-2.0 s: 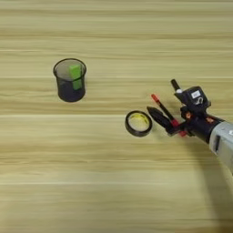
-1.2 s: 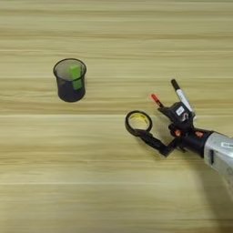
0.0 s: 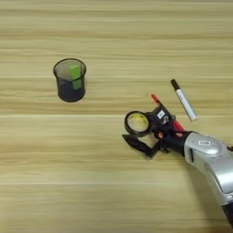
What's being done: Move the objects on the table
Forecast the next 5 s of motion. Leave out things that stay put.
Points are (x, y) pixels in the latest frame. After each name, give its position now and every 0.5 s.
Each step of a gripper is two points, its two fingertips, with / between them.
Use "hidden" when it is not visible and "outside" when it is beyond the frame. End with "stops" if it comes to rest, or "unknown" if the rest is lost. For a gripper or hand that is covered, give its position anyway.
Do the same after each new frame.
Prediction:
black tape roll with yellow core: (138, 124) (137, 124) (145, 102) (185, 76) (201, 88) (209, 95) (212, 96) stops
black robot gripper: (122, 135)/(144, 114) (125, 131)/(143, 114) (132, 106)/(151, 94) (170, 78)/(194, 70) (186, 89)/(211, 83) (195, 95)/(219, 91) (198, 95)/(223, 91) (197, 95)/(227, 91) (193, 83)/(227, 78) (179, 91)/(213, 85) (173, 98)/(207, 91)

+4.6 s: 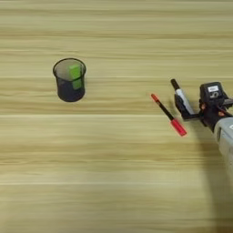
white marker with black cap: (184, 100) (184, 100) (184, 100) (184, 100) (183, 100) (182, 100) (166, 92) (141, 84) (126, 101) stops
black robot gripper: (175, 94)/(210, 87) (173, 99)/(207, 92) (170, 105)/(204, 96) (173, 104)/(199, 98) (176, 104)/(191, 100) (178, 104)/(186, 102) (164, 96)/(171, 94) (140, 90)/(147, 86) (125, 107)/(132, 102) (124, 105)/(134, 99) (129, 101)/(147, 91)

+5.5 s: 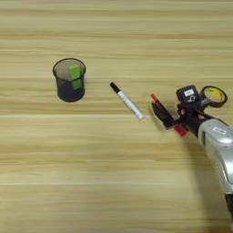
red and black pen: (169, 115) (169, 115) (169, 115) (169, 115) (171, 114) (178, 111) (184, 108) (187, 106) stops
black robot gripper: (152, 102)/(181, 91) (149, 110)/(178, 99) (151, 108)/(172, 101) (153, 107)/(167, 103) (158, 105)/(168, 102) (164, 102)/(175, 99) (170, 99)/(182, 95) (176, 93)/(194, 89) (185, 89)/(213, 84) (194, 92)/(226, 88) (194, 94)/(227, 90)

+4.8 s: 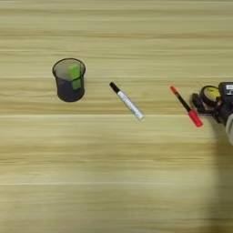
black tape roll with yellow core: (213, 96) (213, 96) (213, 96) (210, 95) (203, 93) (177, 86) (155, 85) (145, 90) stops
black robot gripper: (193, 94)/(226, 90) (196, 94)/(229, 90) (196, 94)/(227, 90) (193, 94)/(220, 90) (188, 93)/(213, 88) (164, 87)/(187, 80) (143, 88)/(164, 79) (133, 93)/(153, 83) (129, 90)/(154, 78) (125, 72)/(151, 59) (111, 56)/(137, 40)

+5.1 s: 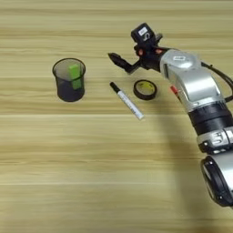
black mesh pen holder: (70, 80) (70, 80) (70, 80) (70, 80) (70, 80) (69, 80) (69, 85) (70, 91) (72, 90) (75, 88) (79, 86)
green rectangular block: (75, 77) (75, 77) (75, 77) (75, 77) (75, 77) (74, 77) (72, 81) (69, 86) (71, 85) (75, 83) (82, 81)
black robot gripper: (108, 54)/(133, 36) (84, 61)/(106, 41) (77, 60)/(96, 38) (69, 59)/(87, 36) (66, 63)/(83, 39) (70, 68)/(85, 45) (72, 69)/(87, 47) (73, 69)/(87, 47) (75, 69)/(88, 46) (79, 68)/(91, 46) (84, 68)/(96, 44)

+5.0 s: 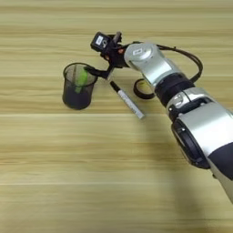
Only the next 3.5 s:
black robot gripper: (84, 68)/(96, 44) (84, 68)/(96, 45) (83, 68)/(95, 44) (77, 65)/(90, 40) (93, 68)/(112, 42) (133, 64)/(162, 47) (158, 55)/(194, 52) (159, 53)/(195, 52)

